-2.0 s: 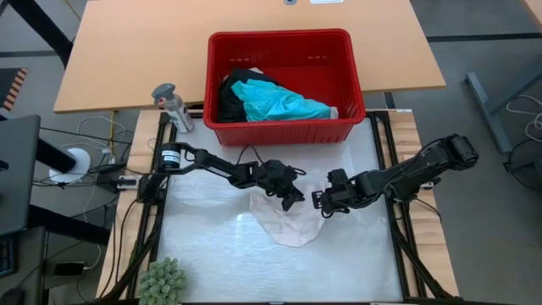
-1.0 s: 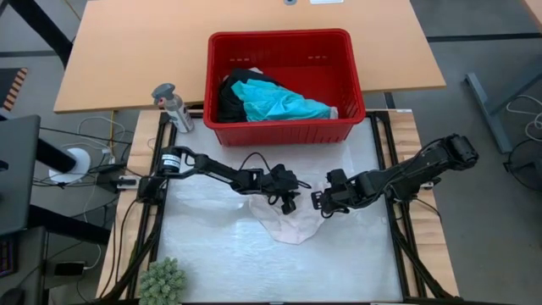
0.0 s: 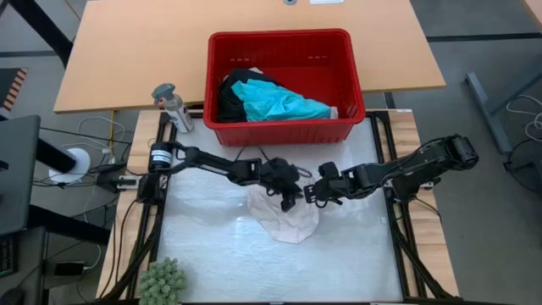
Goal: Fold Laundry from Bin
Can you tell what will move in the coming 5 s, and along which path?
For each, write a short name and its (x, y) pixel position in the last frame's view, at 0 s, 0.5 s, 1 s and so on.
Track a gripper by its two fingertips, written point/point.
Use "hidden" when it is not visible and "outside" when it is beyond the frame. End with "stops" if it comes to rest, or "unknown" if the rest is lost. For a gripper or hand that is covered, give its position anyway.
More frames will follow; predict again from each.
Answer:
robot's right gripper: (312, 190)/(313, 190) (312, 190)/(313, 190) (311, 190)/(312, 190) (309, 190)/(309, 190) (310, 190)/(310, 190) (311, 190)/(311, 190) (311, 190)/(311, 190) (312, 190)/(312, 189) (325, 190)/(327, 190) (328, 196)/(334, 193) (327, 210)/(332, 207)

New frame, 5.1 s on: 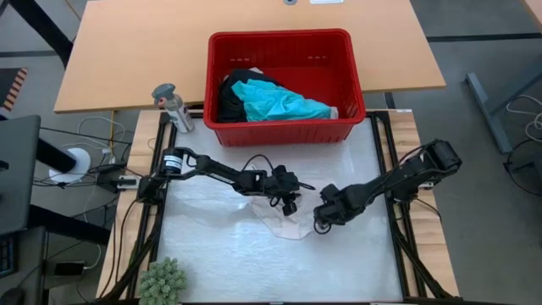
robot's left gripper: (295, 190)/(297, 195) (295, 190)/(297, 194) (295, 190)/(297, 195) (296, 191)/(297, 196) (296, 190)/(298, 195) (296, 188)/(298, 193) (297, 191)/(298, 196) (304, 190)/(306, 196) (304, 201)/(305, 208) stops
robot's right gripper: (331, 213)/(335, 210) (339, 207)/(344, 205) (328, 207)/(340, 205) (326, 204)/(335, 203) (331, 204)/(331, 204) (338, 212)/(339, 212) (333, 207)/(342, 205) (331, 201)/(343, 200) (331, 204)/(341, 204) (335, 205)/(337, 205) (328, 205)/(329, 205)

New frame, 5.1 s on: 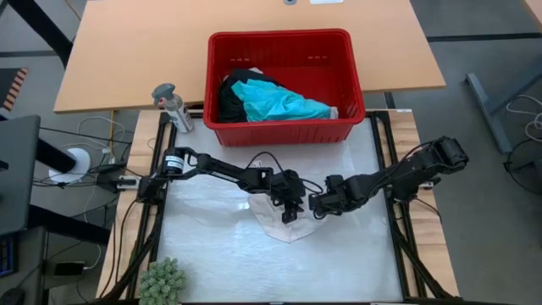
robot's left gripper: (303, 203)/(304, 209) (285, 185)/(286, 192) (257, 172)/(259, 179) (257, 167)/(259, 175) (257, 167)/(259, 174) (257, 167)/(259, 174) (258, 167)/(261, 174) (253, 172)/(258, 177) (246, 172)/(257, 177) (253, 174)/(262, 178) (254, 177)/(258, 179)
robot's right gripper: (325, 203)/(326, 203) (311, 196)/(312, 196) (303, 193)/(303, 193) (300, 187)/(300, 187) (293, 195)/(293, 195) (289, 193)/(292, 193) (287, 188)/(295, 186) (305, 186)/(314, 184) (310, 187)/(319, 184) (313, 189)/(322, 185) (314, 188)/(323, 185)

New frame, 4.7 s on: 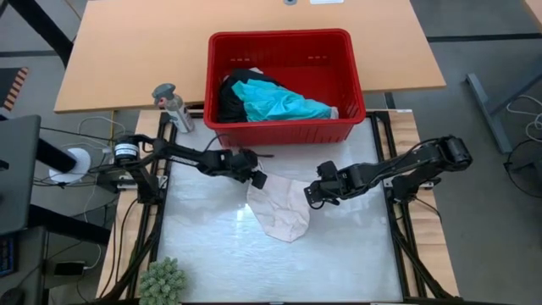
robot's left gripper: (253, 176)/(263, 181) (257, 178)/(257, 178) (258, 178)/(258, 178) (260, 175)/(260, 175) (255, 176)/(255, 176) (254, 175)/(254, 175) (256, 169)/(256, 169) (271, 172)/(271, 172) (276, 171)/(276, 171) (278, 170)/(278, 170) (288, 175)/(288, 175)
robot's right gripper: (314, 188)/(323, 185) (315, 189)/(323, 185) (319, 189)/(326, 185) (314, 195)/(314, 194) (294, 199)/(294, 199) (287, 197)/(287, 197) (283, 191)/(283, 191) (310, 182)/(310, 181) (309, 193)/(309, 193) (305, 191)/(306, 190) (311, 186)/(311, 185)

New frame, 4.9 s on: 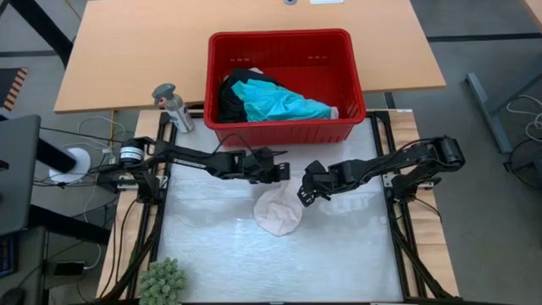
robot's left gripper: (287, 175)/(287, 175) (293, 178)/(293, 178) (295, 178)/(295, 178) (296, 179)/(296, 179) (298, 179)/(298, 179) (301, 180)/(302, 179) (299, 180)/(303, 180) (295, 159)/(298, 158) (293, 156)/(295, 156) stops
robot's right gripper: (309, 187)/(310, 186) (315, 181)/(316, 181) (316, 181)/(317, 181) (316, 181)/(317, 181) (316, 182)/(317, 181) (316, 180)/(318, 179) (313, 186)/(316, 183) (306, 203)/(313, 198) (304, 203)/(311, 197) (303, 202)/(308, 199) (303, 202)/(304, 202)

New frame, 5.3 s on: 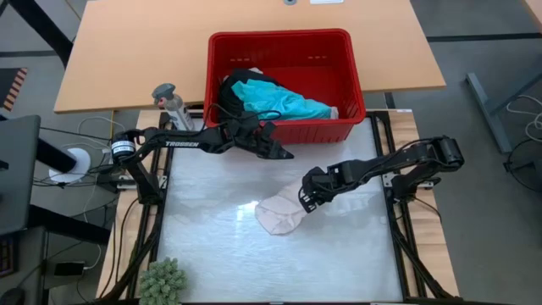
pale pink cloth garment: (284, 208) (288, 208) (288, 208) (288, 208) (289, 208) (289, 208) (288, 208) (288, 209) (289, 214) (291, 221) (292, 224)
robot's left gripper: (291, 157)/(294, 157) (289, 158)/(292, 158) (289, 159)/(292, 159) (287, 168)/(288, 169) (269, 174)/(270, 178) (257, 165)/(258, 171) (255, 164)/(256, 170) (255, 161)/(257, 167) (255, 161)/(257, 166) (273, 190)/(270, 198) (285, 221)/(280, 227)
robot's right gripper: (313, 200)/(313, 199) (319, 197)/(319, 197) (320, 199)/(323, 196) (302, 219)/(302, 210) (294, 238)/(290, 222) (275, 238)/(272, 222) (277, 230)/(277, 225) (274, 230)/(274, 230) (279, 238)/(279, 237) (285, 243)/(286, 243) (287, 247)/(288, 246)

